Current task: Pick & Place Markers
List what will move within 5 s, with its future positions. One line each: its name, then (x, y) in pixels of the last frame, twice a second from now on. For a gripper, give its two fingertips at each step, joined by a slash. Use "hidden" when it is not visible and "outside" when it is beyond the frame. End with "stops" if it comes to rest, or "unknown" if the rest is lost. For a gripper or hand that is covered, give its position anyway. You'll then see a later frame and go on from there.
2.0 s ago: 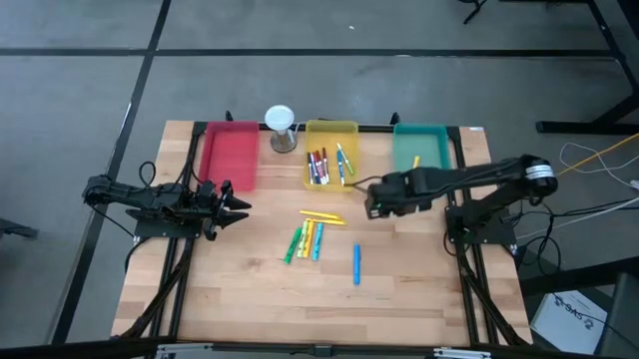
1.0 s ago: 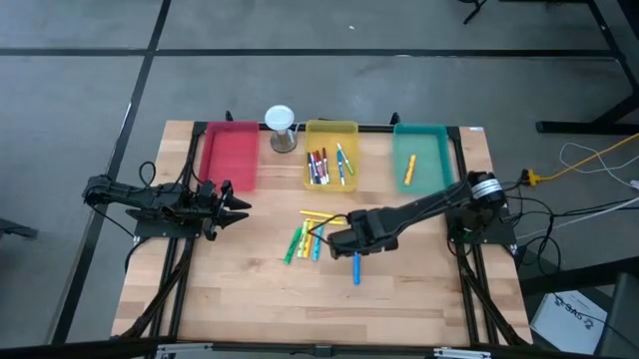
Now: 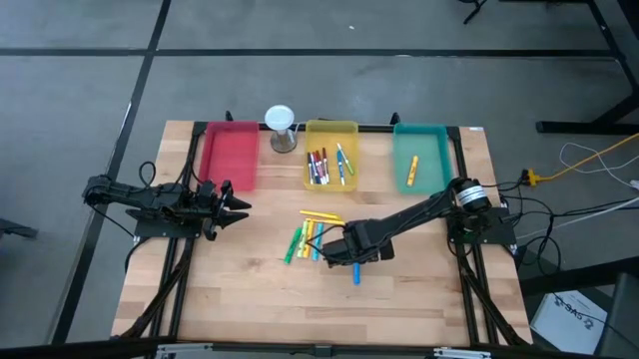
blue marker: (356, 264) (356, 264) (356, 264) (357, 264) (357, 264) (361, 258) (372, 240) (390, 207) (408, 173) (416, 152) (408, 158)
robot's right gripper: (352, 258)/(364, 257) (353, 260)/(364, 259) (354, 260)/(365, 259) (357, 260)/(361, 260) (357, 260)/(361, 260) (360, 254)/(365, 253) (364, 240)/(368, 239) (384, 207)/(389, 206) (407, 169)/(411, 168) (413, 143)/(417, 142) (411, 144)/(424, 144)

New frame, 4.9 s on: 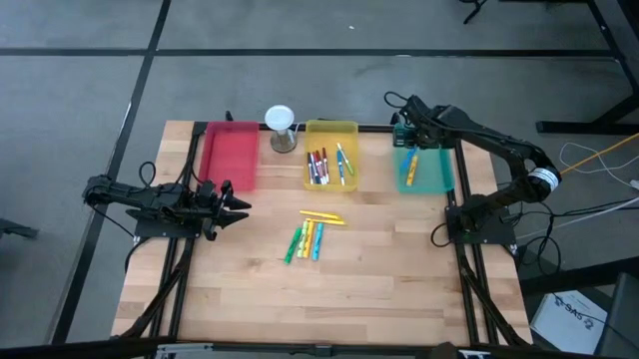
orange-yellow marker: (411, 171) (425, 176) (428, 177) hidden hidden hidden hidden hidden hidden hidden hidden
robot's right gripper: (412, 143)/(422, 143) (397, 148)/(413, 146) (366, 170)/(379, 163) (347, 213)/(354, 200) (332, 226)/(335, 210) (335, 235)/(336, 220) (337, 237)/(337, 222) (338, 235)/(337, 220) (331, 234)/(330, 218) stops

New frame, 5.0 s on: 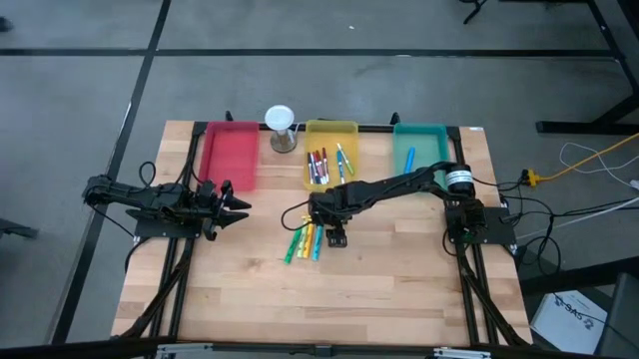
robot's right gripper: (330, 234)/(329, 218) (330, 233)/(329, 217) (330, 233)/(329, 217) (330, 233)/(329, 217) (330, 233)/(329, 217) (327, 231)/(327, 216) (315, 227)/(317, 211) (311, 224)/(313, 208) (314, 225)/(317, 209) (336, 214)/(338, 198) (357, 202)/(359, 186)

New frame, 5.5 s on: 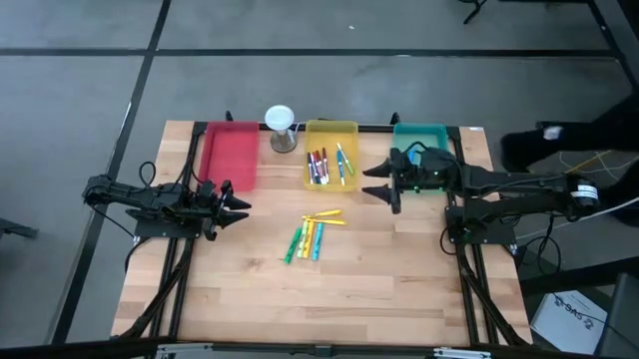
robot's left gripper: (251, 207)/(249, 215) (251, 207)/(249, 215) (250, 198)/(248, 206) (240, 188)/(236, 196) (264, 186)/(262, 195) (274, 190)/(276, 198) (280, 215)/(283, 222) (286, 236)/(290, 240) (291, 241)/(295, 245) (292, 243)/(299, 247) (288, 247)/(296, 251)
robot's right gripper: (362, 190)/(363, 174) (363, 195)/(360, 178) (363, 197)/(360, 183) (362, 190)/(360, 179) (362, 195)/(360, 183) (364, 200)/(360, 188) (364, 205)/(360, 192) (365, 208)/(361, 196) stops

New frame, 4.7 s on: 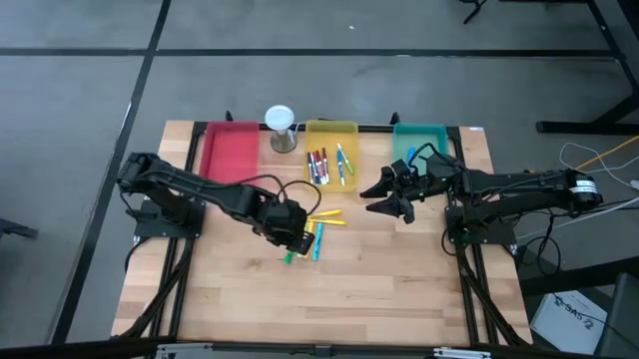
green marker: (294, 245) (294, 245) (294, 245) (294, 245) (291, 245) (290, 246) (290, 246) (292, 237) (305, 208) (319, 179) (312, 166)
robot's left gripper: (293, 245)/(301, 248) (289, 248)/(296, 253) (289, 244)/(296, 249) (291, 237)/(298, 242) (289, 241)/(296, 246) (289, 243)/(296, 248) (292, 244)/(294, 246) (295, 235)/(298, 237) (311, 203)/(314, 205) (321, 174)/(323, 177) (306, 159)/(309, 161)

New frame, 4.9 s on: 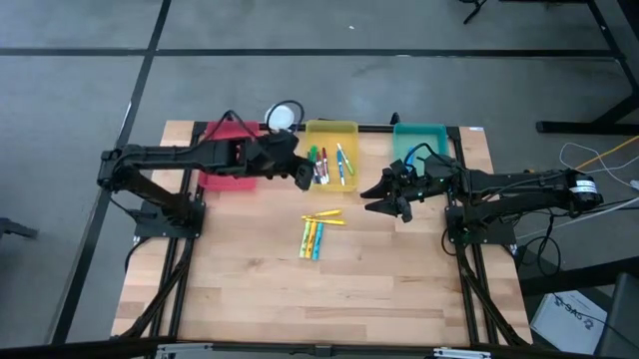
green marker: (310, 168) (318, 159) (331, 163) (337, 167) (337, 169) (337, 170) (337, 171) (337, 172) (339, 174) (347, 174) (367, 159)
robot's left gripper: (312, 161)/(314, 163) (316, 155)/(318, 157) (337, 152)/(338, 155) (341, 164)/(342, 166) (341, 165)/(342, 168) (341, 167)/(342, 170) (341, 168)/(342, 172) (341, 169)/(342, 172) (340, 167)/(341, 180) (329, 172)/(330, 186) (327, 172)/(328, 186)
robot's right gripper: (365, 208)/(361, 198) (364, 207)/(361, 196) (362, 195)/(360, 184) (359, 184)/(357, 172) (343, 182)/(341, 168) (330, 181)/(329, 167) (326, 181)/(325, 171) (326, 182)/(325, 179) (327, 185)/(326, 181) (337, 189)/(336, 185) (359, 171)/(360, 167)

